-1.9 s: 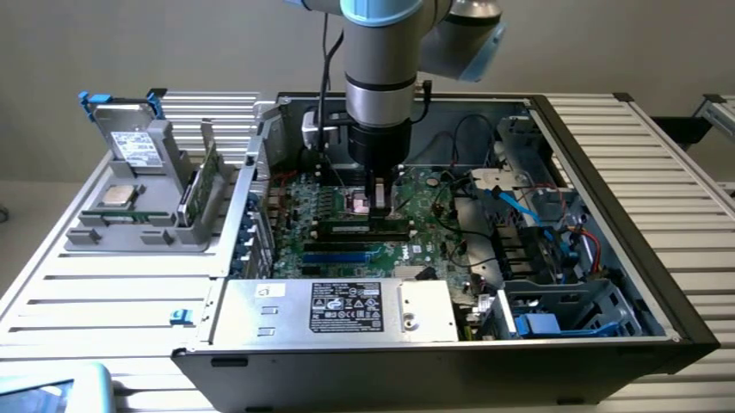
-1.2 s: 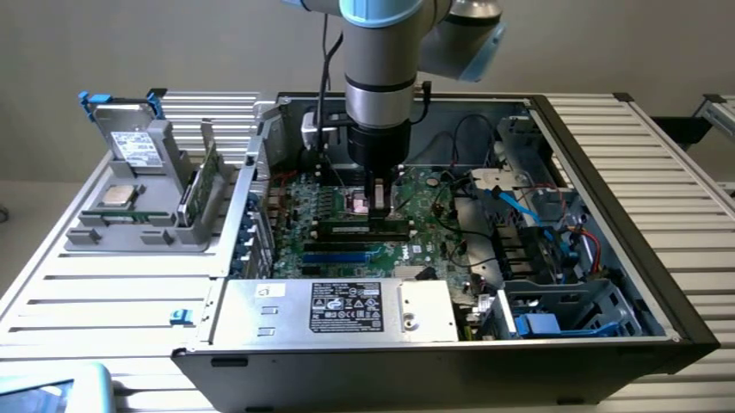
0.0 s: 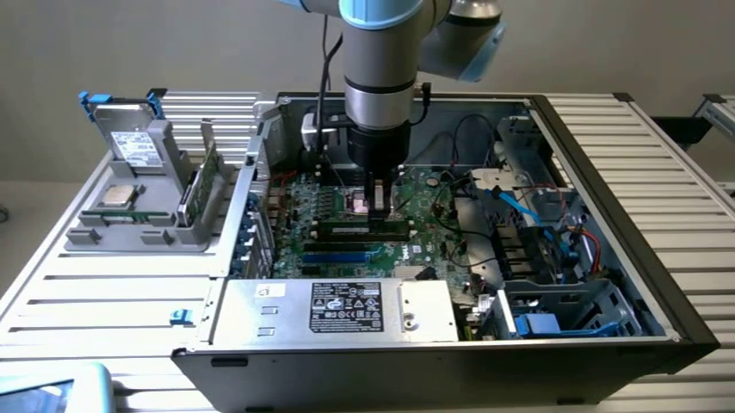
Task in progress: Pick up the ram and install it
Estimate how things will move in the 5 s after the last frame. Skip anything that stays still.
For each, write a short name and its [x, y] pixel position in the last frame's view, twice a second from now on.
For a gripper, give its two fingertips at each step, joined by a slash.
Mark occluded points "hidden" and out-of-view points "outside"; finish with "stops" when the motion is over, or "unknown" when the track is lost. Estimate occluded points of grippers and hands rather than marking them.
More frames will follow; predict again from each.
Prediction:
gripper: [376, 222]/[376, 224] [376, 220]/[377, 225] [381, 210]/[382, 216] [385, 206]/[385, 212] [385, 206]/[385, 212] [385, 207]/[385, 212] [385, 209]/[385, 209] [384, 211]/[384, 212] [387, 216]/[387, 216] [388, 220]/[388, 220] [389, 222]/[389, 222]

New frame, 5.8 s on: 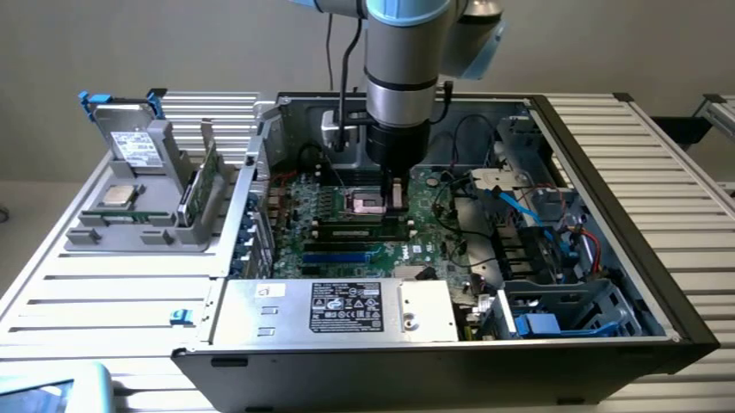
gripper: [390, 222]/[390, 222] [390, 223]/[390, 223] [389, 225]/[389, 225] [389, 223]/[389, 224] [381, 221]/[381, 221] [366, 221]/[366, 221] [361, 222]/[361, 223] stops

